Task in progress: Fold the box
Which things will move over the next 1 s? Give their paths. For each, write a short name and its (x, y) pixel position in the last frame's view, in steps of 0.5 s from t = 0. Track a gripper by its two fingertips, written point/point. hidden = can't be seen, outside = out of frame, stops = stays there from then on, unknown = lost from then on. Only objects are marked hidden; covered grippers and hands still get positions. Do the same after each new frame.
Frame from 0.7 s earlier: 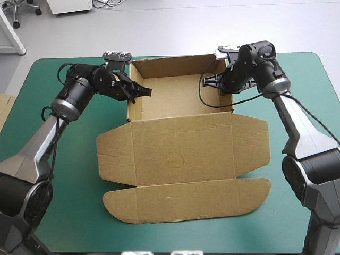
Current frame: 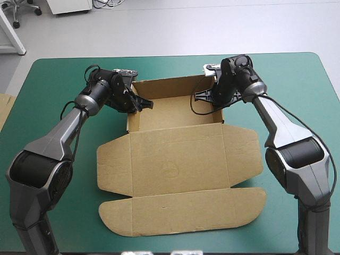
right gripper: (214, 110)/(217, 110) (213, 114)/(217, 114) (207, 112)/(220, 112)

